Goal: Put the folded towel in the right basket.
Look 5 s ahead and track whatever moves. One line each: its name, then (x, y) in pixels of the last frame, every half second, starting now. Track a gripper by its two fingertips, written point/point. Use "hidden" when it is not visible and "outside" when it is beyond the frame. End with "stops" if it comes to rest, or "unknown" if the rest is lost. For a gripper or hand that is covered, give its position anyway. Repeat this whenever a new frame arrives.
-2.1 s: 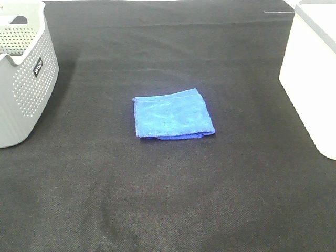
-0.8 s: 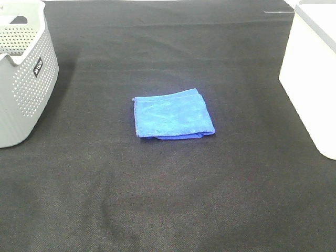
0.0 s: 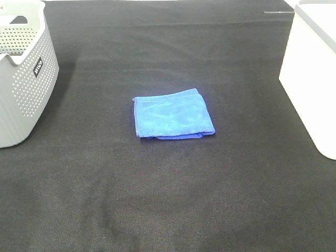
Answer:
folded blue towel: (173, 115) (173, 115) (173, 115) (173, 115) (173, 115) (173, 115) (173, 115) (173, 115) (173, 115) (168, 116) (159, 119)
black robot gripper: outside outside outside outside outside (320, 37)/(332, 47) (225, 35)/(270, 47) (191, 84)/(226, 96) (190, 100)/(222, 110) (178, 106)/(208, 112) (160, 113)/(183, 111)

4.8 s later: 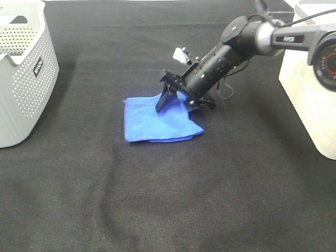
folded blue towel: (160, 119) (158, 119) (196, 48) (240, 1) (296, 19) (334, 33) hidden hidden hidden hidden hidden
black robot gripper: (157, 111)/(186, 111) (164, 117)/(178, 111) outside outside outside outside outside outside outside outside outside

